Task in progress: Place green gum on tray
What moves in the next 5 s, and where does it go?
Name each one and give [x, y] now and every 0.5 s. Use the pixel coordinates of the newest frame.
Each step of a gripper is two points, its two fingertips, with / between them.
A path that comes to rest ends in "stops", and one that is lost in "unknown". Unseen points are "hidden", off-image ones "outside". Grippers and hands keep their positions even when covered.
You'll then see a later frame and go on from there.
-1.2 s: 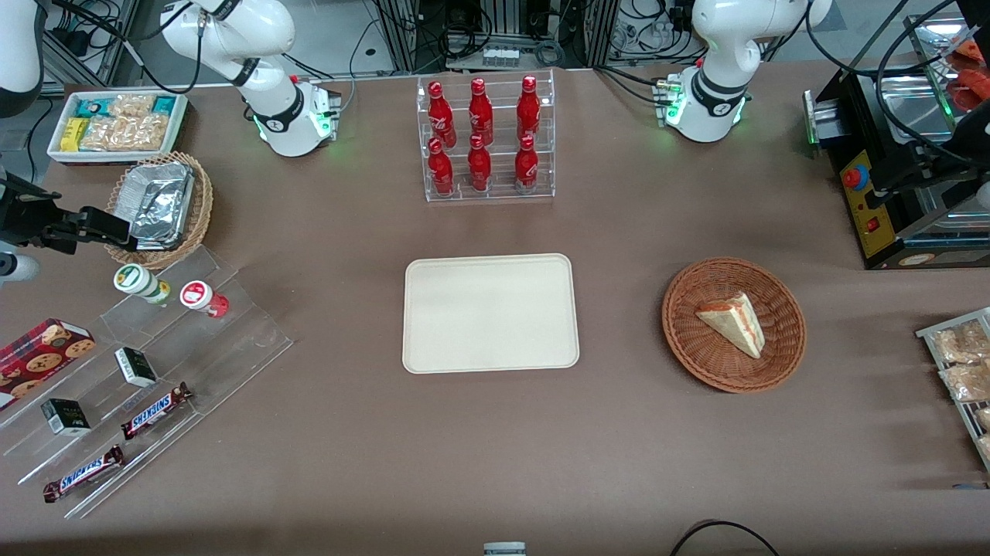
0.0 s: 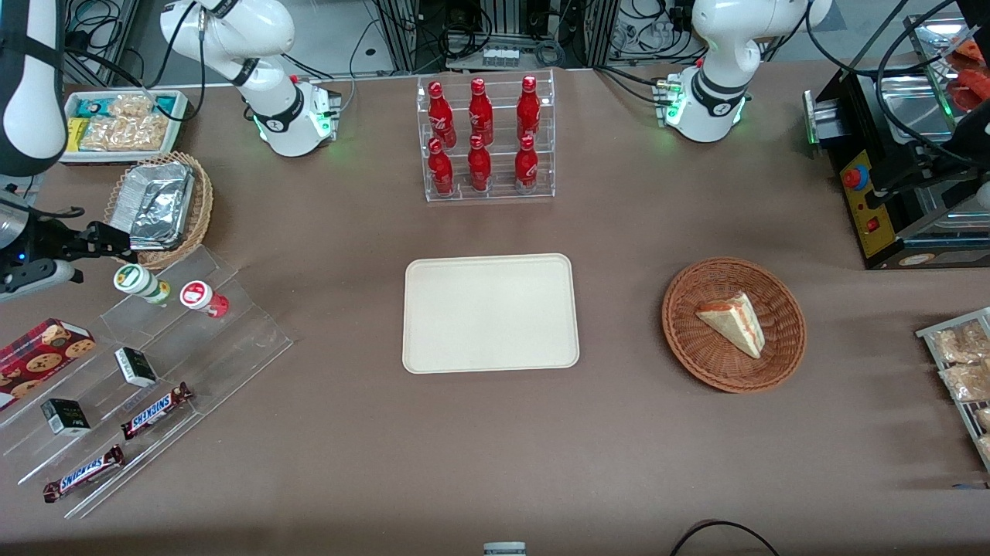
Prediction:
green-and-white gum bottle: [141, 283] [141, 283] [141, 283] [141, 283] [141, 283] [137, 283] [131, 279] [180, 276] [276, 276] hidden hidden
black robot gripper: [135, 249]/[131, 236] [140, 252]/[137, 238] [145, 255]/[144, 239] [151, 258]/[151, 241] [155, 264]/[156, 247] [142, 271]/[147, 253] [130, 274]/[139, 253] [179, 273]/[189, 252] [282, 273]/[289, 252] [392, 280]/[397, 261] [438, 287]/[443, 269]

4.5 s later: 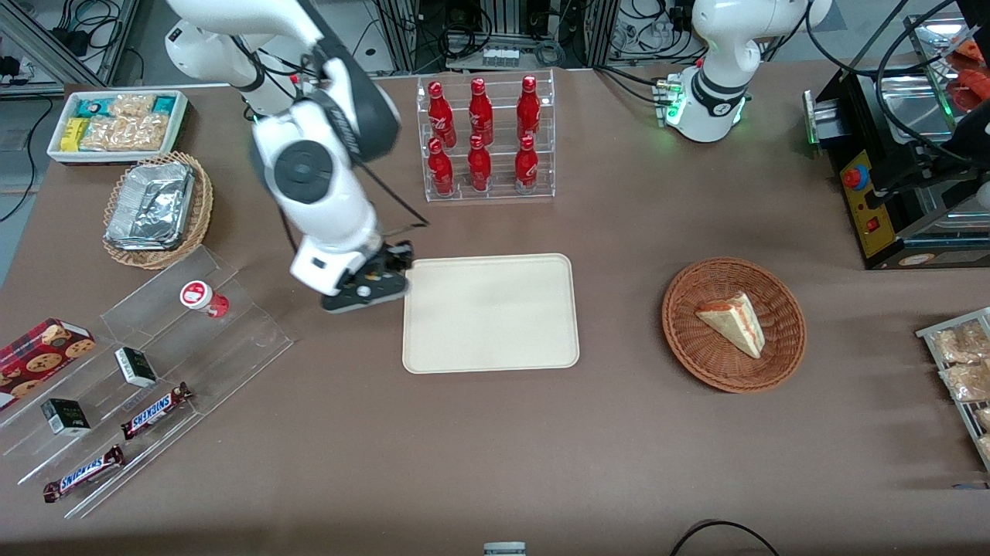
black robot gripper: [402, 281]/[407, 263] [442, 288]/[446, 270] [482, 294]/[486, 277] [503, 299]/[508, 282] [500, 299]/[504, 284] [470, 290]/[473, 276] [371, 262]/[372, 248] [254, 244]/[252, 230] [190, 250]/[187, 236] [173, 259]/[170, 246] [161, 266]/[158, 253]

